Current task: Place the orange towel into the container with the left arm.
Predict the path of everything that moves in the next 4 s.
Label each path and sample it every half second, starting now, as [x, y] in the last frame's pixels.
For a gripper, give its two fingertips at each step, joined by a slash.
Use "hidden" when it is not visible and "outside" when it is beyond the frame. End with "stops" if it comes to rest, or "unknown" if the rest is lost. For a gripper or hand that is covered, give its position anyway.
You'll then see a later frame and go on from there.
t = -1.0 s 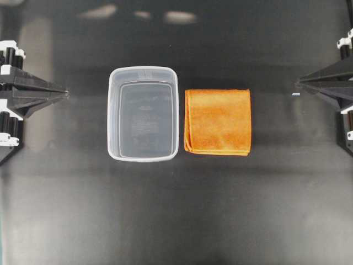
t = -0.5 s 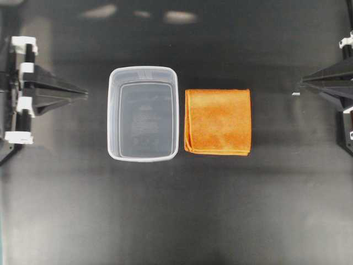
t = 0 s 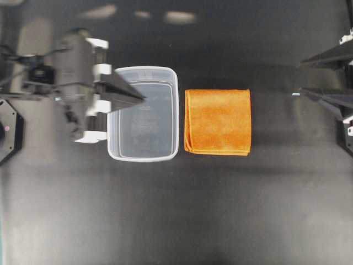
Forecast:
orange towel: [218, 122] [218, 122] [218, 122] [218, 122] [222, 123] [201, 109] [148, 99] [145, 102] [145, 105]
robot's left gripper: [139, 94]/[139, 102] [195, 81]/[197, 122] [224, 102]/[224, 138] [222, 113]/[221, 144] [229, 126]/[228, 131] [205, 98]/[204, 105] [144, 92]/[143, 98] [146, 96]/[145, 102] [144, 98]/[144, 108]
robot's right gripper: [305, 95]/[302, 61] [312, 101]/[307, 52] [328, 98]/[322, 49] [326, 99]/[320, 50] [327, 99]/[321, 50] [334, 97]/[328, 47] stops

